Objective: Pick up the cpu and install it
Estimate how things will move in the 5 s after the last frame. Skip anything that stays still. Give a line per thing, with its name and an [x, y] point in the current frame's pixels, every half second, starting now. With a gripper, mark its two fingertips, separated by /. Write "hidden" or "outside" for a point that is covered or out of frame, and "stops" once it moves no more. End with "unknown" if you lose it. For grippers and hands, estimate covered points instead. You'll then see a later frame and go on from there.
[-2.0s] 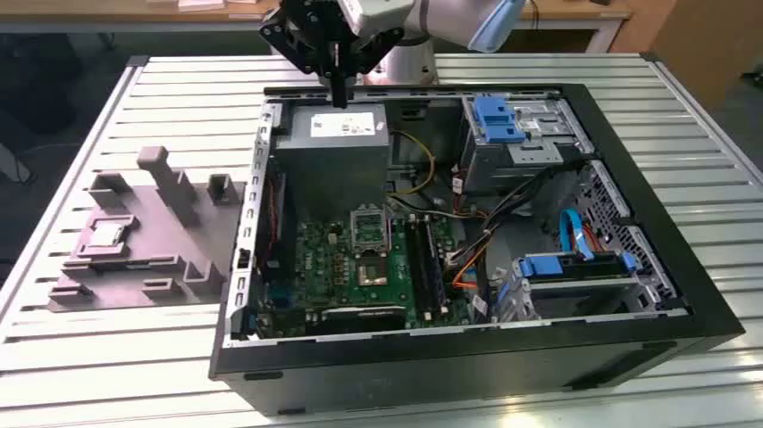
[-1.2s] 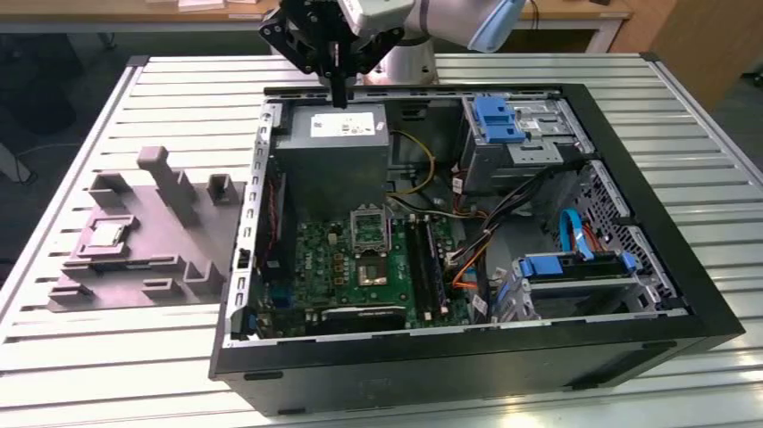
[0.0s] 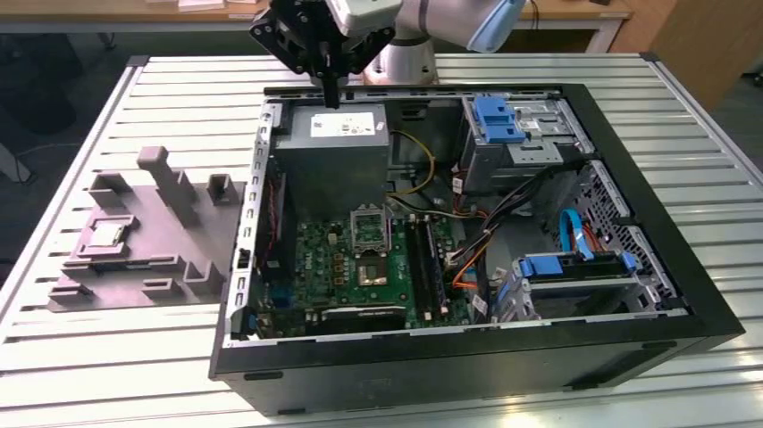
gripper: [334, 106]/[333, 106] [328, 106]/[327, 106] [323, 106]/[323, 106] [320, 106]/[320, 106] [317, 106]/[317, 106] [315, 107]/[314, 107] [313, 107]/[312, 107] [310, 107]/[310, 107] [308, 107]/[308, 107] [307, 107]/[306, 107] [298, 107]/[297, 107]

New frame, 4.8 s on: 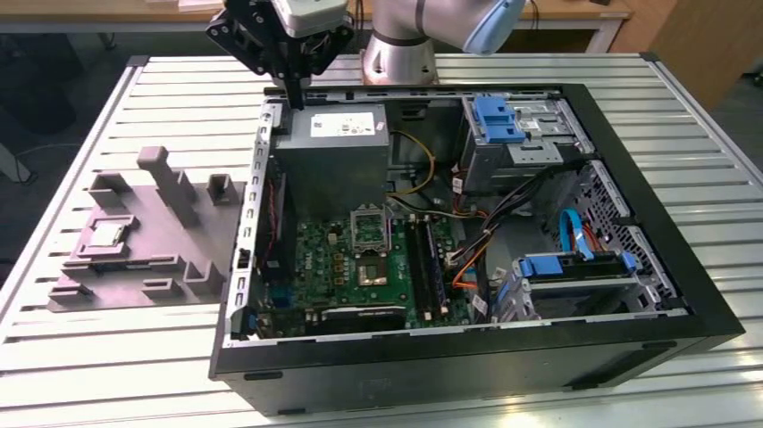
gripper: [301, 107]/[300, 107] [297, 107]/[296, 107] [293, 107]/[293, 108] [290, 108]/[290, 108] stops

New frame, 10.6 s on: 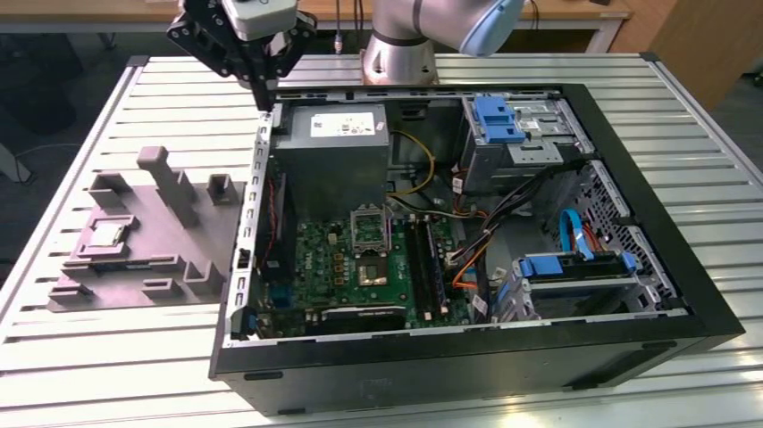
gripper: [268, 110]/[268, 110] [264, 110]/[264, 110] [256, 111]/[255, 111] [245, 111]/[245, 111] [240, 112]/[239, 112] [235, 112]/[235, 112] [232, 112]/[232, 112] [230, 112]/[229, 112] [227, 113]/[226, 113] stops

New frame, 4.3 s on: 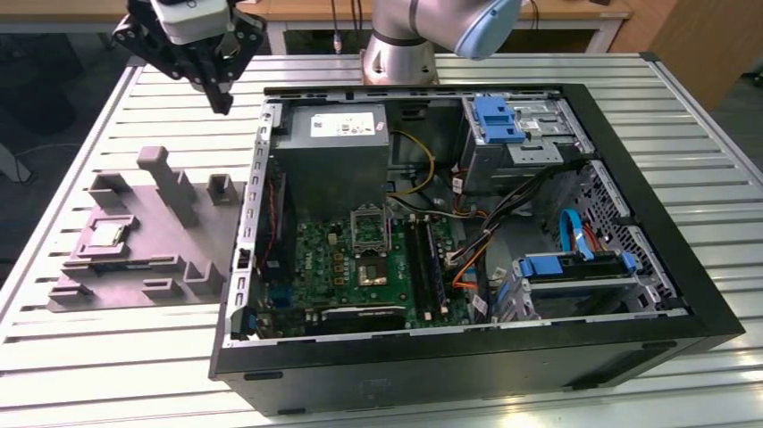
gripper: [225, 113]/[224, 113] [222, 113]/[222, 113] [220, 114]/[220, 114] [218, 114]/[217, 114] [215, 114]/[214, 114] [212, 114]/[211, 114] [205, 115]/[205, 115] [201, 115]/[201, 115] stops

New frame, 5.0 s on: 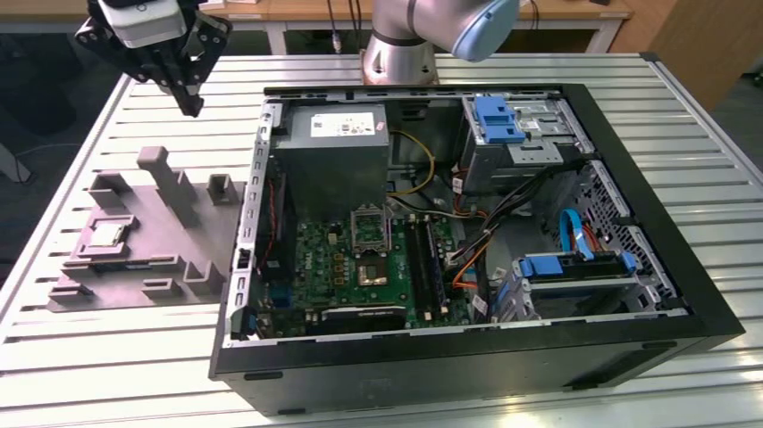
gripper: [196, 116]/[195, 116] [196, 116]/[195, 116] [192, 116]/[191, 116] [187, 116]/[186, 116] [185, 116]/[184, 116] [184, 116]/[183, 116] [182, 116]/[181, 116] [179, 117]/[178, 117] stops

